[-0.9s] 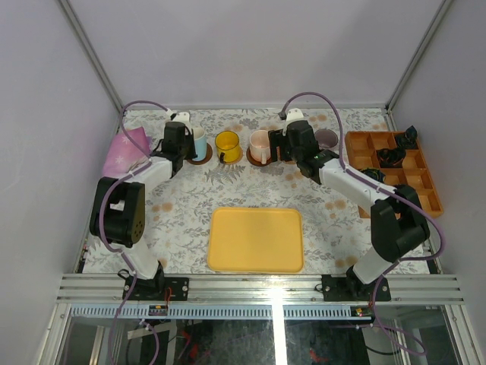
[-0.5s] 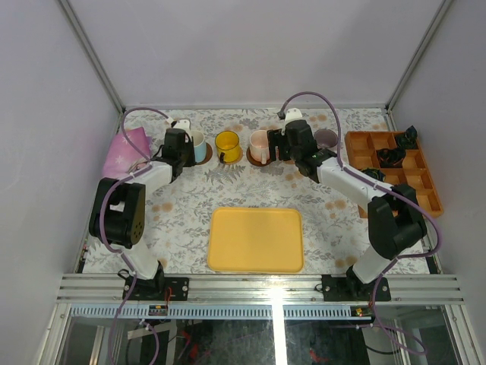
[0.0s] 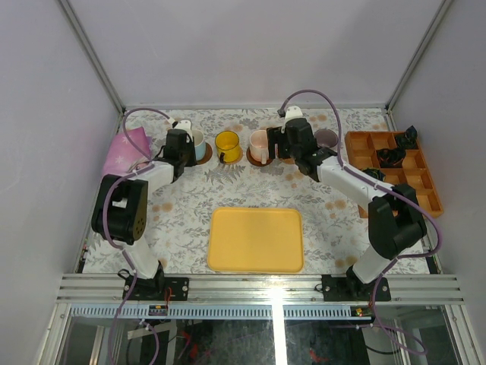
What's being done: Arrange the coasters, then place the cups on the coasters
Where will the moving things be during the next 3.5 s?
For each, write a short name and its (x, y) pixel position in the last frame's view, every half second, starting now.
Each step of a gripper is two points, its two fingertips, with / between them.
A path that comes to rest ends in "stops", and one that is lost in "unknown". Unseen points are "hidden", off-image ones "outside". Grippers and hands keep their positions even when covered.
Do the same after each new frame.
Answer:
robot's left gripper: (189, 156)/(193, 156) (190, 157)/(194, 157) (190, 155)/(194, 155) (188, 154)/(196, 155) (178, 147)/(196, 148) (165, 143)/(189, 139) (120, 138)/(144, 123) (104, 149)/(129, 131)
robot's right gripper: (270, 147)/(289, 143) (268, 150)/(288, 146) (268, 149)/(287, 145) (267, 150)/(286, 146) (267, 149)/(287, 146) (310, 133)/(331, 136) (370, 137)/(393, 154) (377, 141)/(400, 158)

